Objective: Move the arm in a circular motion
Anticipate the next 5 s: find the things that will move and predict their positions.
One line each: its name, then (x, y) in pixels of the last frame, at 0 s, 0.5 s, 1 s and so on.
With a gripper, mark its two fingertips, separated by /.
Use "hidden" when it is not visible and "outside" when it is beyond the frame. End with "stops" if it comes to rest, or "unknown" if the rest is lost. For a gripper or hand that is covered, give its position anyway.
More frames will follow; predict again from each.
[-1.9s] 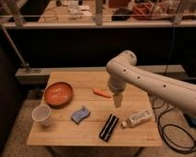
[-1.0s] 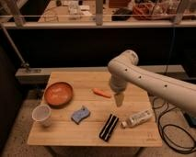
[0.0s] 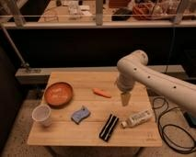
robot's right gripper: (125, 106)/(116, 87) (132, 110)/(124, 90) (124, 118)/(114, 97) (113, 119)/(102, 98) (102, 110)/(89, 92) (99, 98)/(88, 82) (107, 88)/(99, 72) (124, 89)/(118, 72) (131, 101)/(127, 83) (131, 111)/(126, 91) (113, 115)/(105, 95)

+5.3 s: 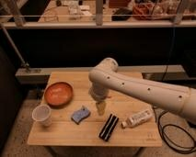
robot's right gripper: (101, 116)/(91, 96) (87, 109)/(75, 92) (92, 92)/(82, 77) (109, 83)/(101, 69) (127, 84)/(120, 69) (139, 93)/(131, 77) (133, 105)/(124, 87) (123, 116)/(112, 97) (103, 117)/(91, 98) (93, 106)/(82, 89) (102, 91)/(93, 76)

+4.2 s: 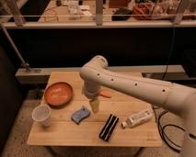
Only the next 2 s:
robot's right gripper: (96, 114)/(84, 96) (95, 100)/(84, 84) (109, 88)/(100, 73) (126, 87)/(119, 71) (138, 99)/(131, 81)

